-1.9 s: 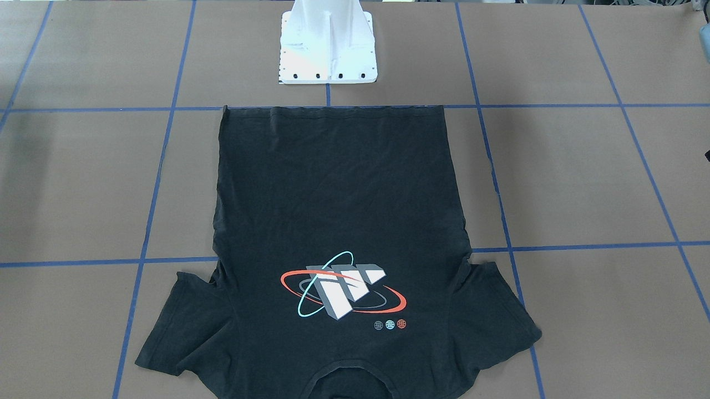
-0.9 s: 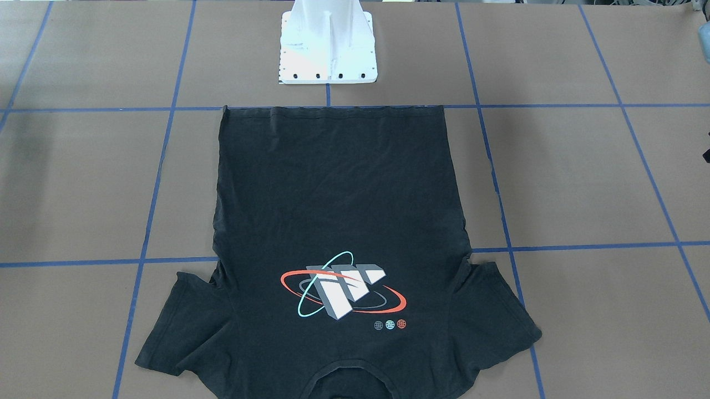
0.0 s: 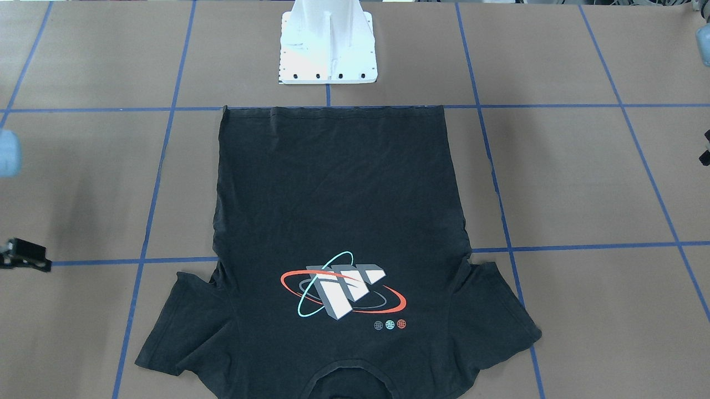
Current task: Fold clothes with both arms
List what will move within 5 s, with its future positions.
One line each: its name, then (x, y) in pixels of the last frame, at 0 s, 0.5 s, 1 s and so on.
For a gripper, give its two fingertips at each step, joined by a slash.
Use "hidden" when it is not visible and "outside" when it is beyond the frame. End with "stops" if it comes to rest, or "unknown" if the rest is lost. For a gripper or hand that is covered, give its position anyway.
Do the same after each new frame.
robot's right gripper: (49, 268)/(0, 279) (116, 326)/(70, 330) (150, 355)/(112, 351) (152, 363)/(122, 360) (153, 363)/(125, 360) (151, 365)/(127, 362) (140, 365)/(140, 365) (174, 354)/(174, 354) (241, 314)/(241, 314) (280, 321)/(280, 321) (297, 322)/(296, 322)

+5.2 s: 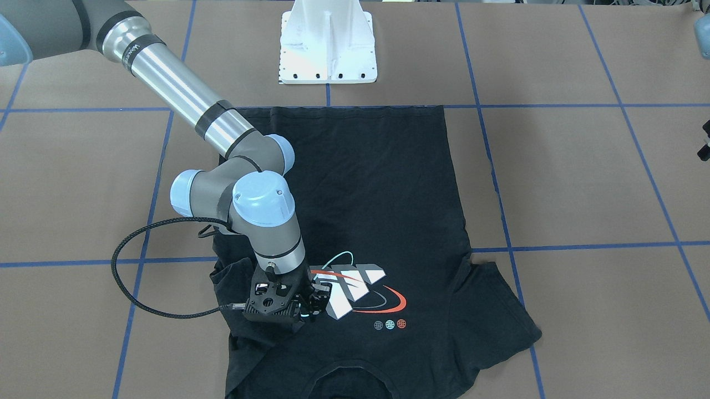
robot's left gripper: outside/(703, 160) (707, 202)/(659, 188) (612, 247)/(569, 230) (580, 316)/(542, 303) (560, 339)/(535, 332) (550, 343)/(528, 337) (540, 344)/(526, 339) (520, 340)/(519, 340) (451, 311)/(450, 311) (430, 325)/(430, 325) (416, 336)/(416, 336)
robot's right gripper: (311, 320)/(293, 319) (319, 297)/(278, 294) (245, 257)/(207, 255) (198, 222)/(164, 222) (195, 218)/(160, 219) (194, 223)/(159, 223) (192, 226)/(157, 226) (193, 228)/(158, 227) stops

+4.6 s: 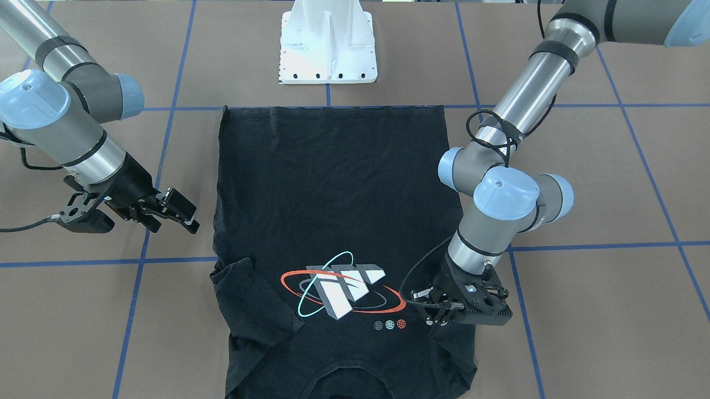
robot's left gripper: (428, 332)/(427, 332) (413, 336)/(412, 336) (409, 323)/(384, 322) (432, 253)/(393, 244) (452, 216)/(419, 206) (456, 212)/(422, 202) (450, 211)/(416, 202) (448, 211)/(414, 202) (446, 212)/(412, 203) (441, 207)/(408, 199) (447, 152)/(419, 148)
robot's right gripper: (195, 231)/(160, 230) (194, 233)/(159, 232) (195, 232)/(159, 231) (199, 200)/(171, 190) (204, 139)/(180, 129) (224, 113)/(201, 106) (247, 107)/(228, 101) (239, 110)/(222, 104) (232, 112)/(221, 108) (225, 108)/(225, 108) (218, 90)/(217, 90)

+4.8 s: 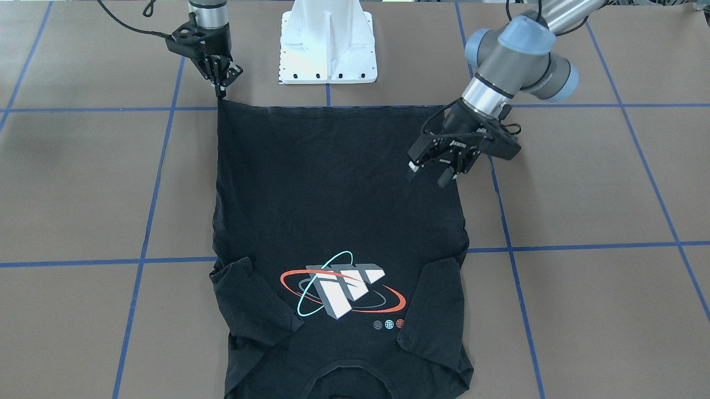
black printed T-shirt: (342, 256) (338, 253) (335, 251) (332, 248) (332, 248) (332, 248) (332, 248) (330, 239) (328, 223) (326, 209) (327, 219)
robot's left gripper: (438, 185)/(408, 180) (458, 124)/(433, 125) (450, 103)/(429, 107) (438, 99)/(421, 103) (440, 101)/(424, 106) (438, 103)/(427, 107) (433, 106)/(432, 106) (428, 90)/(428, 90) (423, 59)/(423, 59) (416, 33)/(416, 33) (416, 75)/(416, 75)
robot's right gripper: (221, 98)/(221, 98) (217, 86)/(217, 85) (216, 85)/(216, 85) (215, 87)/(215, 87) (215, 87)/(215, 87) (214, 88)/(214, 88) (214, 88)/(214, 88) (207, 85)/(207, 85) (198, 69)/(198, 69) (200, 61)/(200, 61) (218, 97)/(217, 97)

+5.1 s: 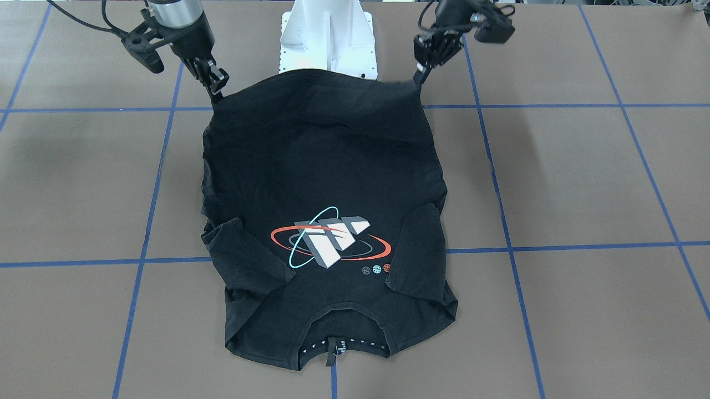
black printed T-shirt: (327, 221) (328, 238) (329, 256) (331, 264) (333, 267) stops
robot's left gripper: (417, 87)/(417, 87) (450, 158)/(450, 158) (471, 202)/(471, 202) (489, 216)/(489, 216) (501, 232)/(501, 232) (497, 266)/(497, 266) (497, 286)/(496, 287) (506, 292)/(495, 297) (505, 291)/(492, 296) (509, 288)/(496, 293) (514, 288)/(501, 293)
robot's right gripper: (218, 104)/(218, 104) (193, 166)/(193, 166) (168, 224)/(167, 224) (168, 252)/(168, 252) (173, 271)/(173, 271) (184, 298)/(184, 298) (193, 308)/(189, 304) (201, 313)/(194, 306) (217, 261)/(199, 246) (223, 212)/(201, 196) (229, 205)/(206, 190)

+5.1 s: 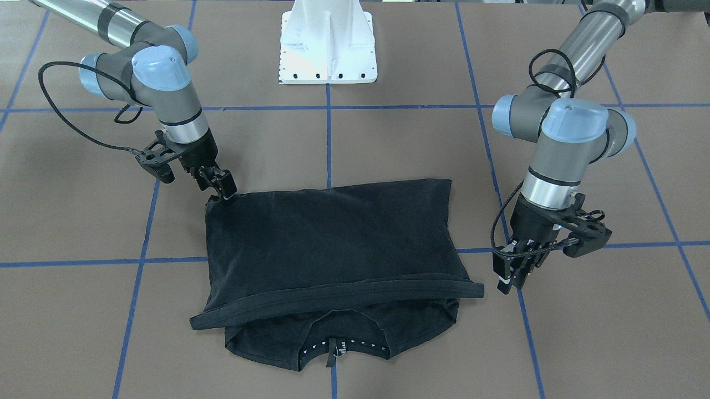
black printed T-shirt: (335, 272) (335, 272) (330, 264) (311, 233) (293, 203) (280, 184) stops
robot's left gripper: (515, 288)/(502, 293) (518, 287)/(504, 292) (518, 284)/(505, 289) (514, 281)/(501, 285) (490, 255)/(477, 257) (470, 217)/(457, 218) (448, 184)/(431, 186) (428, 176)/(409, 180) (421, 173)/(403, 177) stops
robot's right gripper: (229, 205)/(206, 191) (222, 204)/(212, 197) (217, 196)/(217, 195) (207, 153)/(206, 153) (218, 94)/(218, 93) (230, 61)/(227, 59) (233, 70)/(216, 62) (225, 114)/(201, 100) (218, 140)/(195, 125) (216, 148)/(193, 132) (213, 153)/(190, 137)

